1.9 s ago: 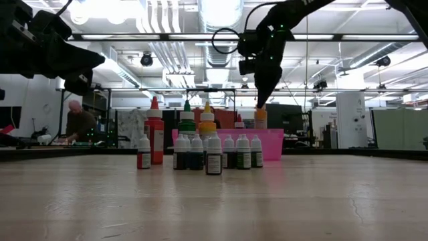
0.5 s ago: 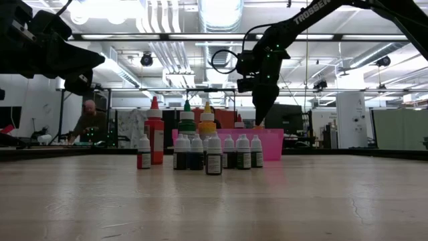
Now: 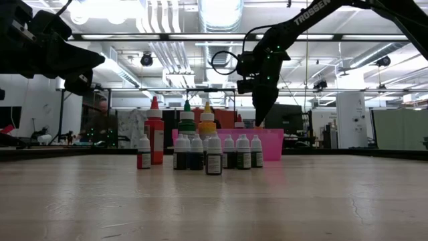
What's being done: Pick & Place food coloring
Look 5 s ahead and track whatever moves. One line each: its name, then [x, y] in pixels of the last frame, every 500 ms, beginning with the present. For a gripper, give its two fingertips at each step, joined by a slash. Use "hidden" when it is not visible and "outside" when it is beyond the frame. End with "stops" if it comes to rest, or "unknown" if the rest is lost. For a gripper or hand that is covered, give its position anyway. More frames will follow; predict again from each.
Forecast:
robot's right gripper: [257, 126]/[257, 127] [258, 115]/[258, 116] [258, 90]/[257, 92] [252, 81]/[248, 84] [252, 75]/[246, 79] [260, 60]/[249, 66] [260, 81]/[250, 87] [263, 107]/[253, 112] [262, 121]/[253, 125] [262, 136]/[254, 138] [260, 142]/[252, 144]

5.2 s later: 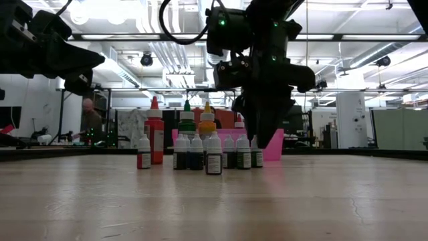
small dark dropper bottle: [256, 151] [256, 151] [256, 151] [256, 110] [253, 99] [249, 88] [253, 92] [253, 96] [246, 109] [236, 123] [230, 134]
robot's right gripper: [262, 146]/[254, 148] [259, 148]/[253, 149] [257, 149]/[255, 149] [257, 108]/[255, 110] [248, 80]/[247, 81] [250, 88]/[249, 89] [254, 93]/[253, 93] [254, 95]/[252, 94] [246, 113]/[244, 113] [239, 126]/[236, 126] [226, 127]/[224, 127]

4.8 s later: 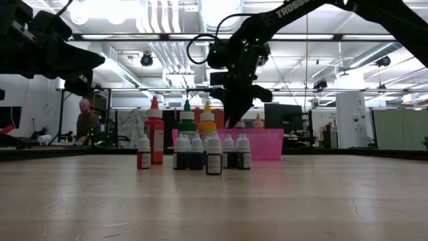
robot's right gripper: [229, 127]/[227, 126] [230, 132]/[227, 132] [234, 137]/[231, 137] [232, 138]/[229, 138] [231, 138]/[228, 138] [236, 145]/[233, 145] [237, 146]/[233, 146] [238, 146]/[232, 146] [237, 140]/[232, 140] [239, 122]/[233, 122] [242, 91]/[236, 93]

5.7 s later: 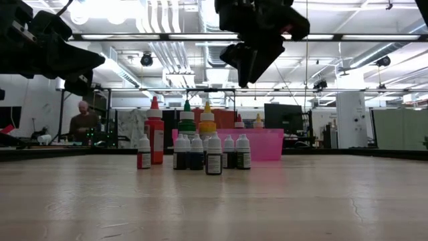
robot's right gripper: [252, 82]/[244, 85] [262, 73]/[252, 78] [266, 69]/[252, 74] [254, 94]/[240, 98] [251, 108]/[238, 111] [256, 119]/[243, 122] [256, 122]/[243, 125] [252, 131]/[240, 132] [256, 136]/[243, 137] [255, 140]/[243, 141] [253, 143]/[242, 143]

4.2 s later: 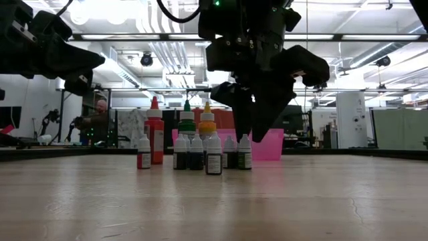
small green-label dropper bottle: [245, 152] [245, 152] [245, 152] [247, 152] [249, 152] [254, 115] [253, 105] [250, 102] [248, 106] [246, 116] [243, 117]
robot's right gripper: [257, 140]/[244, 141] [256, 142]/[244, 143] [252, 143]/[242, 143] [250, 143]/[244, 143] [250, 142]/[246, 143] [254, 107]/[250, 108] [256, 89]/[253, 90] [246, 92]/[245, 93] [248, 103]/[247, 104] [245, 113]/[244, 113] [242, 109]/[240, 109]

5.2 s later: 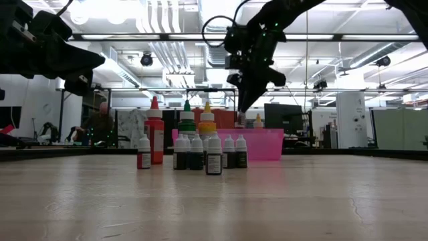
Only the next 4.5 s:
small green-label dropper bottle: [241, 116] [245, 133] hidden hidden hidden hidden hidden hidden hidden hidden
robot's right gripper: [242, 112]/[241, 112] [244, 129]/[242, 129] [243, 139]/[240, 138] [244, 142]/[242, 142] [240, 142]/[237, 142] [239, 142]/[236, 142] [239, 142]/[236, 142] [239, 142]/[236, 142] [240, 141]/[235, 141] [237, 119]/[231, 119]

